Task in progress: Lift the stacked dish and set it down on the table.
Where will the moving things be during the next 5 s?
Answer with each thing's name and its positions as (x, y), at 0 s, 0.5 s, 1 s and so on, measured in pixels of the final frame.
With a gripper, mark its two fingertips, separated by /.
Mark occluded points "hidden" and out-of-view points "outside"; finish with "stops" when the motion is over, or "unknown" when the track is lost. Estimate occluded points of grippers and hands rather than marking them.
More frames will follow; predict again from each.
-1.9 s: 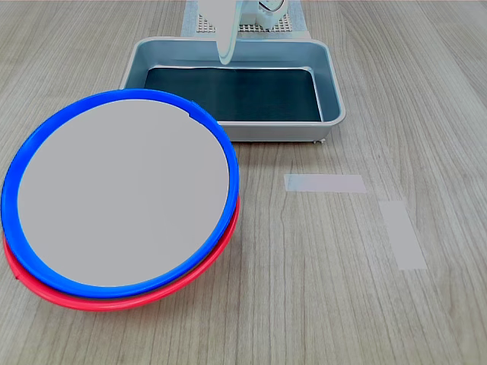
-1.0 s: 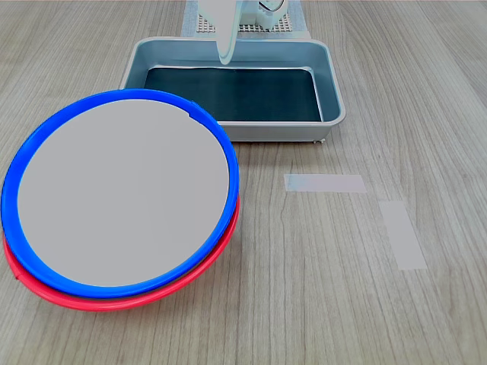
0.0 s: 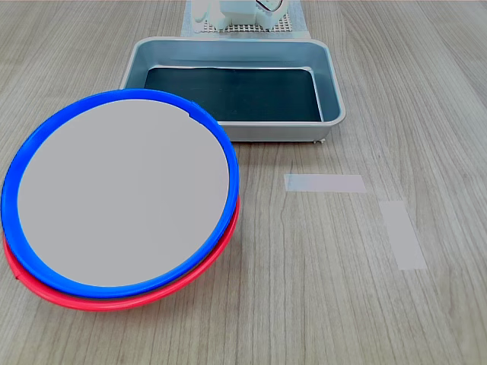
blue-rimmed white dish: (120, 193) (120, 193) (120, 195) (115, 215) (123, 211) (125, 207) (126, 205) (125, 207) (115, 210) (107, 210) (105, 203)
red-rimmed white dish: (121, 215) (121, 215) (120, 217) (118, 230) (119, 230) (119, 224) (119, 221) (118, 224) stops
white robot gripper: (198, 18)/(200, 21) (132, 85)/(145, 81) (128, 120)/(145, 106) (127, 118)/(139, 111) (139, 102)/(147, 99) (140, 103)/(146, 98) (141, 108)/(145, 101) (140, 128)/(145, 116) (131, 134)/(142, 121) (131, 146)/(143, 133) (128, 133)/(142, 121)

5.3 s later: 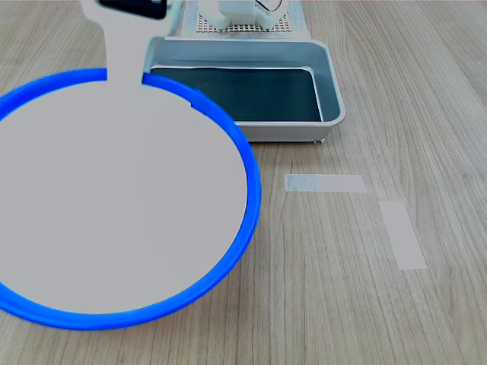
blue-rimmed white dish: (105, 198) (198, 143) (351, 153) (361, 189) (362, 200) (356, 201) stops
white robot gripper: (124, 119)/(139, 107) (195, 72)/(198, 63) (300, 85)/(281, 75) (313, 129)/(294, 118) (308, 147)/(288, 136) (291, 136)/(270, 130) (268, 73)/(252, 74) (152, 19)/(156, 18) (175, 30)/(180, 29) (209, 44)/(212, 46) (237, 56)/(238, 62)

